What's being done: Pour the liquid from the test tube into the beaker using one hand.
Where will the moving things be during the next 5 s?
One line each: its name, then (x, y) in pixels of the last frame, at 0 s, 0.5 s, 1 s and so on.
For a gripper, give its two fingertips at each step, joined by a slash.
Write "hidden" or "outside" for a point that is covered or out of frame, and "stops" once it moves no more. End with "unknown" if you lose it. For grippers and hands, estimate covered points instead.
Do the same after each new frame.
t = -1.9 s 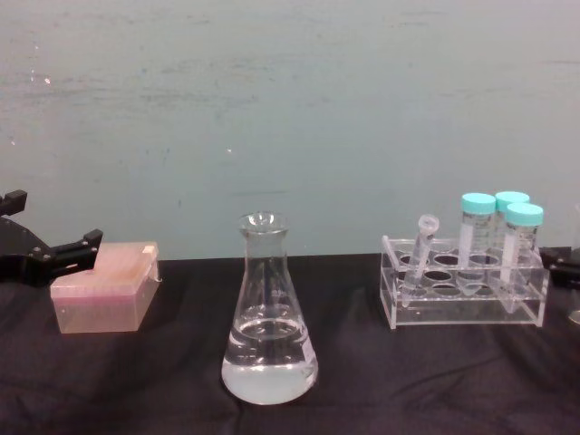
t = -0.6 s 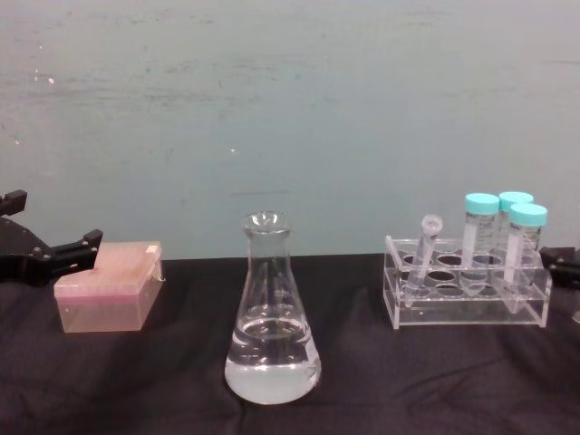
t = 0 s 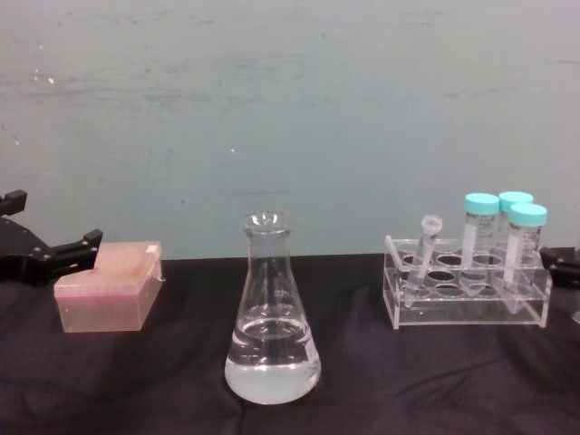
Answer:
right gripper: (543, 256)/(578, 210) (533, 253)/(578, 207) (517, 248)/(574, 202) (490, 240)/(552, 195) (465, 238)/(522, 198) (446, 240)/(499, 203) (432, 243)/(482, 205) (421, 246)/(469, 207) (409, 249)/(456, 209) (400, 255)/(446, 214) (400, 258)/(445, 218)

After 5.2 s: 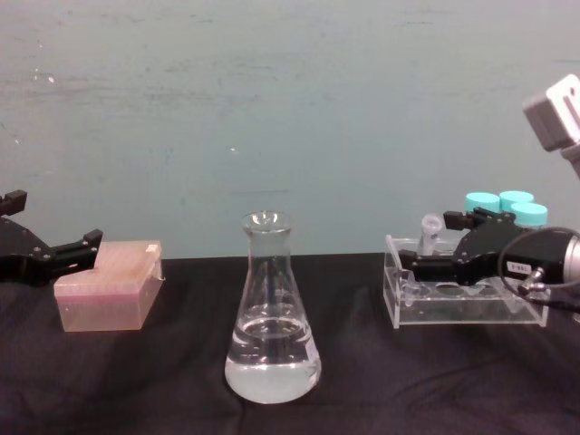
small clear test tube: (420, 261) (420, 261) (420, 261) (420, 261) (422, 260) (423, 259) (423, 247) (422, 234) (419, 216) (411, 190) (404, 165)
right gripper: (402, 258)/(447, 219) (397, 258)/(441, 219) (394, 256)/(438, 217) (396, 253)/(436, 218) (403, 247)/(431, 223) (410, 242)/(427, 227) (409, 230)/(424, 218) (407, 217)/(422, 205) (401, 198)/(417, 187) (392, 172)/(408, 161) (383, 147)/(399, 135)

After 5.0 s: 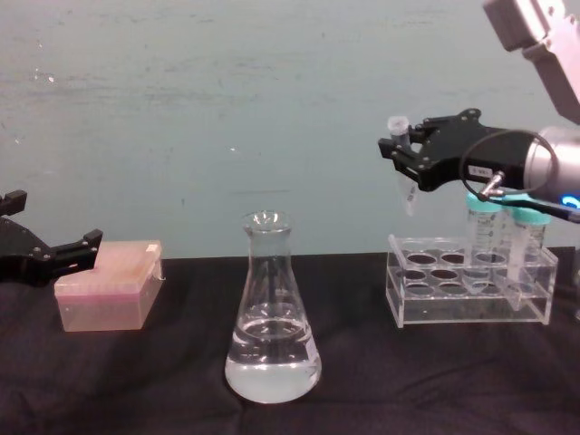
small clear test tube: (404, 165) (379, 154) (353, 156) (329, 162) (320, 168) (313, 172) (307, 175) stops
right gripper: (383, 147)/(399, 135) (355, 140)/(372, 126) (327, 146)/(343, 129) (300, 155)/(315, 137) (289, 168)/(303, 148) (282, 176)/(294, 154) (276, 181)/(286, 156) (272, 184)/(280, 157) (270, 185)/(275, 158) stops

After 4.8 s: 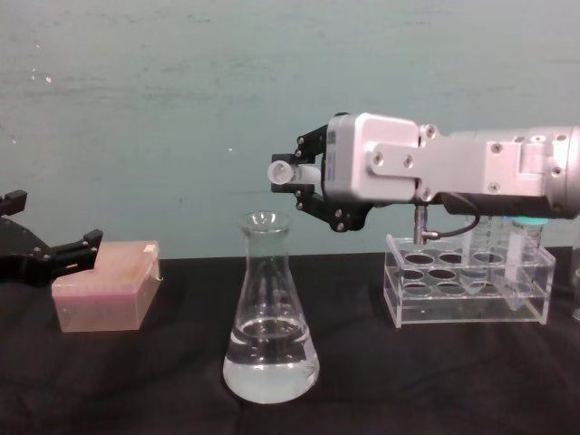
small clear test tube: (304, 175) (304, 173) (304, 174) (301, 176) (298, 177) (294, 177) (290, 177) (289, 177) (291, 177) (290, 174) (290, 171)
right gripper: (273, 188)/(274, 160) (272, 188)/(271, 160) (274, 191)/(272, 163) (273, 194)/(269, 166) (270, 196)/(265, 169) (268, 198)/(261, 170) (264, 198)/(256, 171) (265, 199)/(255, 172) (268, 200)/(257, 173) (268, 197)/(257, 171) (267, 195)/(256, 168)

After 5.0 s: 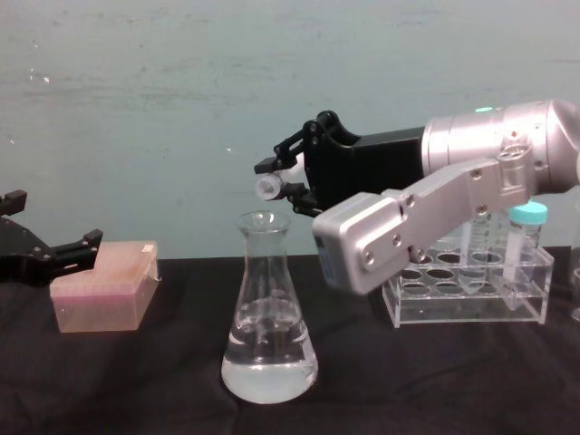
small clear test tube: (290, 171) (298, 165) (314, 141) (343, 118) (365, 123) (384, 138) (403, 152) (415, 167) (415, 181) (418, 196) (418, 204)
right gripper: (267, 195)/(256, 168) (274, 186)/(265, 159) (286, 155)/(285, 128) (311, 118)/(324, 94) (333, 108)/(352, 91) (356, 118)/(375, 104) (379, 127)/(398, 118) (393, 140)/(413, 131) (394, 154)/(414, 147) (397, 169)/(416, 161) (397, 177)/(417, 169)

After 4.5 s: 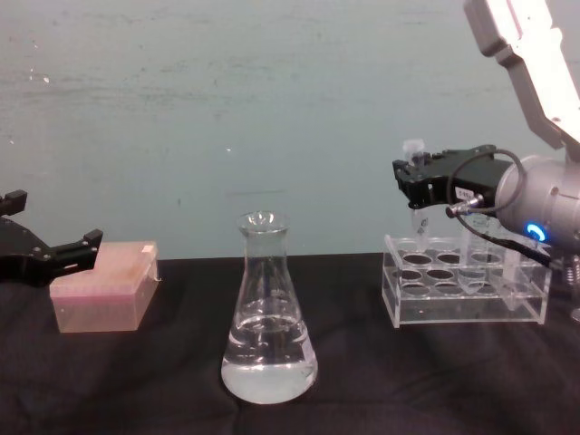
small clear test tube: (418, 196) (418, 204) (418, 212) (418, 221) (417, 235) (416, 248) (416, 256) stops
right gripper: (397, 169)/(416, 161) (397, 177)/(417, 169) (398, 185)/(417, 177) (397, 193)/(418, 184) (394, 196)/(419, 186) (391, 199)/(420, 188) (385, 201)/(425, 186) (377, 202)/(436, 179) (378, 198)/(441, 173) stops

